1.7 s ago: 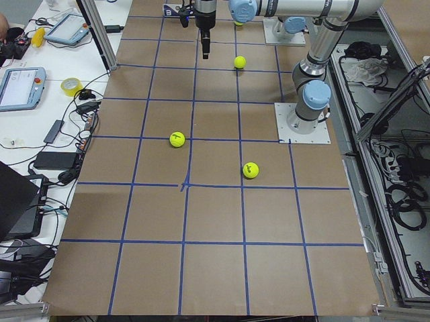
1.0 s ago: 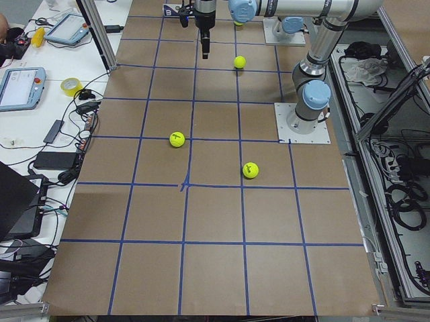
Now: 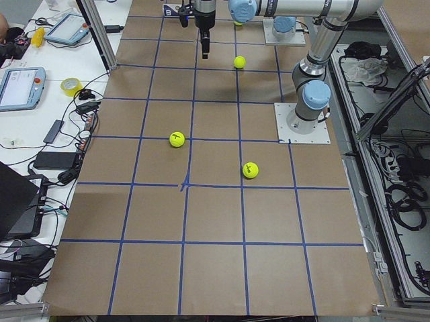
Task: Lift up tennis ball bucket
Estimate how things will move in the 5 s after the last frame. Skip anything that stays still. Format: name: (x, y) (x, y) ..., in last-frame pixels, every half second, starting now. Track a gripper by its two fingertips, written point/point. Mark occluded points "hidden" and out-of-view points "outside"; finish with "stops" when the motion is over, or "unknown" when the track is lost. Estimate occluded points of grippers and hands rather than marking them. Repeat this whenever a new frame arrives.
clear tennis ball can with white and navy label: (180, 11) (180, 11) (180, 11) (180, 11) (179, 9) (177, 6) (177, 14) (179, 30) (183, 50) (188, 61) (190, 67)
robot's right gripper: (163, 1)/outside (165, 8)/(166, 1) (166, 15)/(167, 7) (165, 16)/(166, 8) (165, 17)/(166, 9) (163, 14)/(164, 7) (161, 16)/(159, 9) (172, 45)/(163, 38) (186, 65)/(173, 61) (194, 77)/(181, 75) (198, 82)/(185, 80)

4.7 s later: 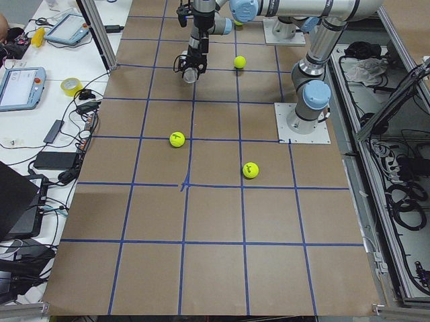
clear tennis ball can with white and navy label: (191, 66) (190, 68) (189, 70) (189, 72) (189, 72) (189, 72) (189, 72) (187, 71) (183, 70) (179, 69) (168, 68)
robot's left gripper: (204, 60)/(202, 46) (204, 60)/(202, 47) (205, 60)/(203, 47) (197, 64)/(195, 50) (188, 76)/(186, 59) (187, 83)/(185, 67) (188, 88)/(185, 72) (189, 85)/(186, 70) (187, 80)/(185, 72) (176, 69)/(174, 65) (162, 57)/(162, 56)
robot's right gripper: (197, 81)/(184, 79) (199, 81)/(183, 78) (191, 58)/(175, 54) (191, 26)/(175, 21) (196, 3)/outside outside outside outside outside stops

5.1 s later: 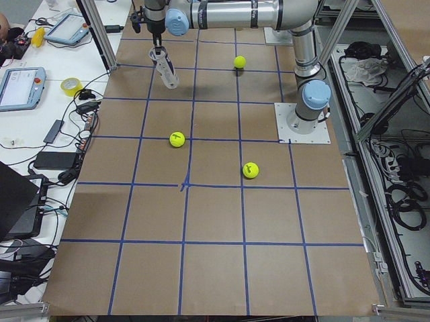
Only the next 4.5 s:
clear tennis ball can with white and navy label: (165, 68) (166, 67) (167, 66) (168, 64) (170, 62) (171, 61) stops
robot's left gripper: (159, 55)/(159, 55) (156, 53)/(156, 52) (162, 52)/(162, 51) (166, 52)/(166, 51) (167, 54)/(168, 46) (168, 53)/(170, 41) (170, 42)/(172, 29) (171, 44)/(172, 30) (178, 51)/(179, 38) (192, 55)/(192, 41)

